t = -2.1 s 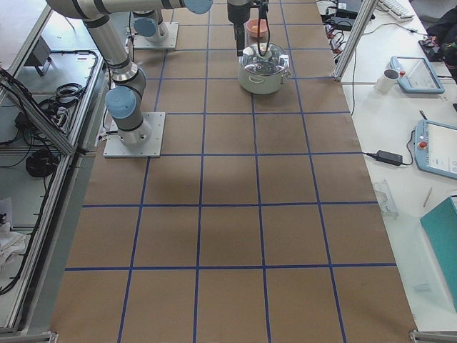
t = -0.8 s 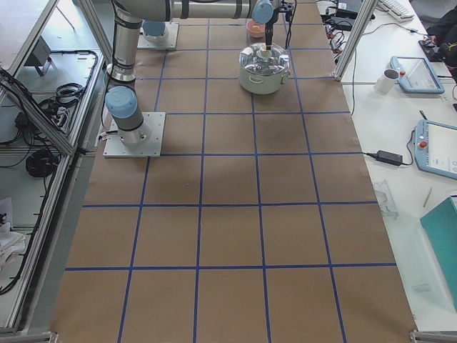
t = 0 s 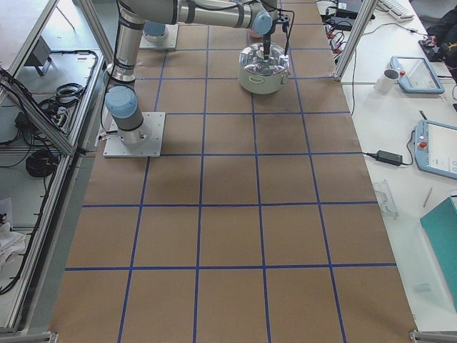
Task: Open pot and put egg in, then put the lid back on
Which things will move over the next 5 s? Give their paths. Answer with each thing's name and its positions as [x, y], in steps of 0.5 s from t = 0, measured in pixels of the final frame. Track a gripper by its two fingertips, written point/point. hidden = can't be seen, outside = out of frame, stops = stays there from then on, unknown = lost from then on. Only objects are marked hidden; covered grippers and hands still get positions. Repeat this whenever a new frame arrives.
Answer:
glass pot lid: [264, 59] [264, 59] [264, 58] [264, 56] [261, 55] [256, 55] [251, 56] stops
left gripper: [266, 59]/[266, 54] [265, 57]/[265, 53] [265, 55]/[265, 52] [265, 52]/[265, 49] [261, 50]/[261, 48] [256, 51]/[256, 48] [251, 52]/[251, 49] stops

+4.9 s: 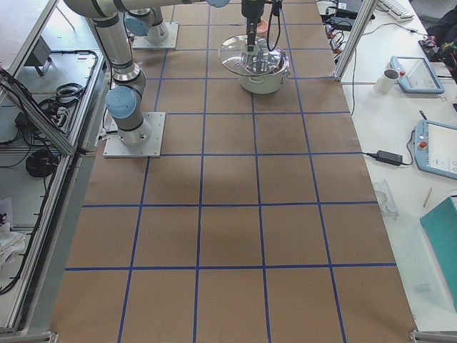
glass pot lid: [251, 56] [251, 56] [251, 56] [251, 56] [251, 56] [250, 56] [250, 56] [246, 57] [248, 56] [255, 54] [261, 51]
left gripper: [251, 51]/[251, 49] [251, 51]/[251, 49] [251, 51]/[251, 49] [251, 51]/[251, 49] [250, 51]/[250, 49] [250, 51]/[250, 49] [250, 51]/[250, 49] [246, 52]/[246, 50] [248, 52]/[248, 49] [255, 50]/[255, 47] [261, 48]/[261, 45]
right gripper: [256, 19]/[256, 16] [258, 32]/[258, 29] [261, 45]/[261, 42] [262, 58]/[262, 56] [262, 67]/[262, 64] [261, 69]/[261, 66] [261, 70]/[261, 65] [259, 55]/[259, 50] [258, 47]/[258, 43] outside outside

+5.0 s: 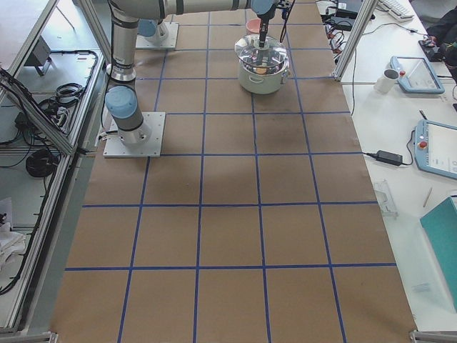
left gripper: [261, 48]/[261, 45] [261, 50]/[261, 48] [261, 53]/[261, 50] [262, 54]/[262, 51] [264, 55]/[264, 51] [265, 55]/[265, 51] [265, 53]/[265, 49] [264, 51]/[264, 46] [256, 51]/[256, 46] [247, 51]/[247, 46] [245, 51]/[245, 46]

